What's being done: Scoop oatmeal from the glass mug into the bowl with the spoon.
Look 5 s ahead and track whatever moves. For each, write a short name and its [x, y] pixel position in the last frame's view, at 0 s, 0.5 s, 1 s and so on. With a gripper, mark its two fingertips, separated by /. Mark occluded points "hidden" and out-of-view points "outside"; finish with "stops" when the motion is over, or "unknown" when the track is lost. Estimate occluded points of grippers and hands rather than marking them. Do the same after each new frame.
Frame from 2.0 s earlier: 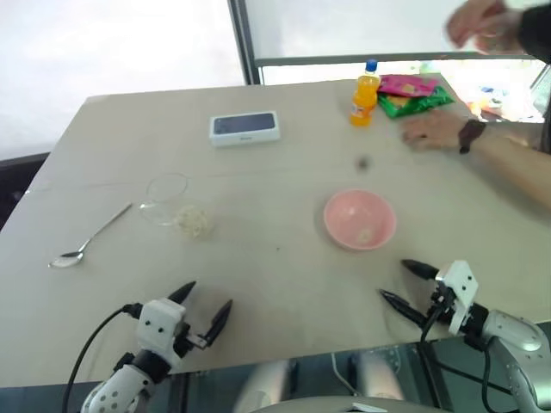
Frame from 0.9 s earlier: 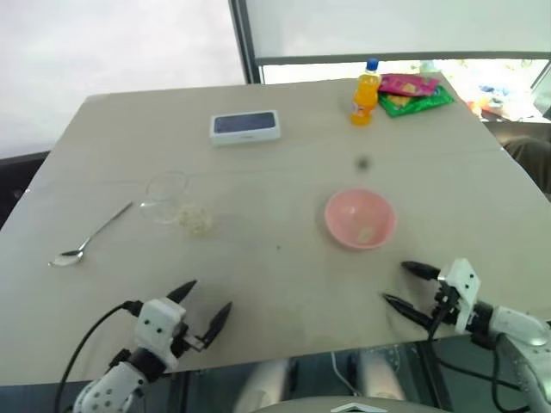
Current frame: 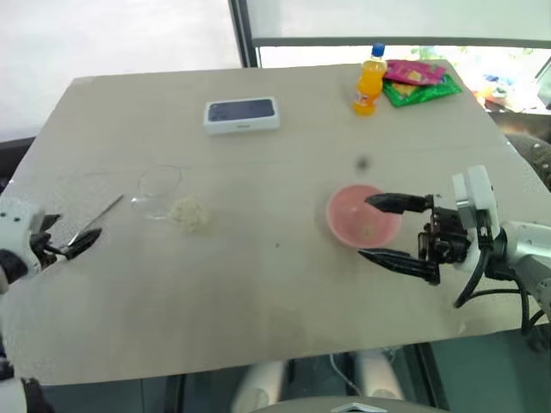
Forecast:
metal spoon: [84, 231] [77, 236] [75, 244] [70, 246] [65, 175] [79, 26] [196, 52] [313, 78] [316, 78] [343, 77] [363, 96]
glass mug: [170, 200] [162, 204] [156, 209] [156, 209] [164, 200] [164, 200] [161, 203] stops
left gripper: [62, 215]/[102, 229] [64, 225]/[103, 239] [56, 248]/[95, 249] [65, 255]/[71, 255] [66, 186]/[71, 186] [73, 2]/[82, 3] [185, 43]/[191, 46] [296, 85]/[300, 90] [301, 88]/[305, 94] [249, 90]/[266, 107] [199, 143]/[219, 155]
right gripper: [364, 200]/[357, 251] [362, 193]/[351, 244] [366, 189]/[354, 238] [372, 186]/[359, 233] [376, 182]/[362, 227] [375, 147]/[355, 185] [348, 83]/[337, 103] [322, 18]/[319, 22] [331, 22]/[328, 25] [369, 26]/[366, 30] [391, 53]/[388, 58]

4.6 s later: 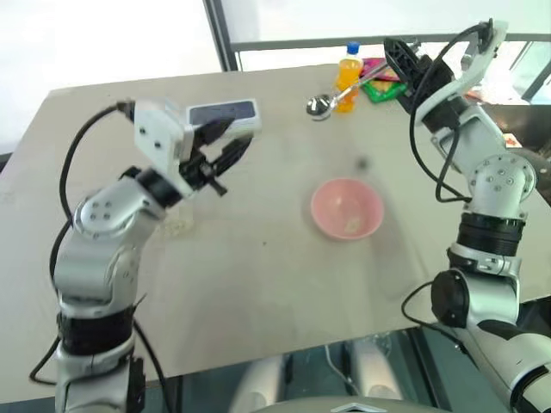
metal spoon: [357, 84] [365, 98] [373, 113] [379, 124] [381, 127] [360, 125] [333, 119] [310, 122] [309, 153] [329, 136] [337, 133]
glass mug: [158, 206] [159, 204] [161, 203] [162, 201] [164, 201] [202, 188] [247, 174] [286, 163] [300, 165] [306, 165] [309, 164]
left gripper: [234, 118]/[253, 134] [190, 149]/[210, 160] [146, 180]/[168, 186] [113, 203]/[134, 205] [128, 194]/[135, 198] [173, 176]/[178, 180] [226, 155]/[231, 159] [272, 138]/[276, 142] [285, 139]/[289, 143] [290, 140]/[293, 144] [292, 140]/[295, 145]
right gripper: [387, 39]/[384, 43] [392, 57]/[390, 62] [397, 74]/[395, 81] [402, 89]/[400, 97] [404, 93]/[401, 100] [374, 87]/[372, 93] [338, 76]/[335, 81] [305, 80]/[303, 84] [302, 122]/[300, 127] [337, 98]/[335, 102] [352, 90]/[350, 94]

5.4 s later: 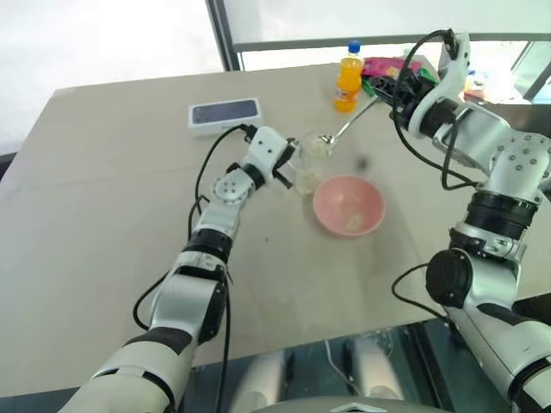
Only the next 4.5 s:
metal spoon: [347, 125] [353, 123] [358, 122] [367, 124] [379, 158] [380, 172] [373, 171] [359, 167] [341, 165] [322, 163]
left gripper: [292, 141]/[295, 145] [292, 142]/[295, 147] [291, 144]/[295, 149] [291, 145]/[294, 150] [291, 147]/[294, 152] [291, 147]/[294, 152] [291, 147]/[294, 152] [290, 148]/[295, 154] [289, 149]/[295, 157] [287, 150]/[296, 160]
right gripper: [370, 78]/[368, 83] [379, 84]/[377, 89] [388, 89]/[386, 95] [398, 91]/[396, 96] [403, 122]/[403, 126] [388, 130]/[387, 135] [369, 134]/[367, 139] [358, 118]/[355, 122] [349, 95]/[345, 99] [339, 73]/[334, 77]

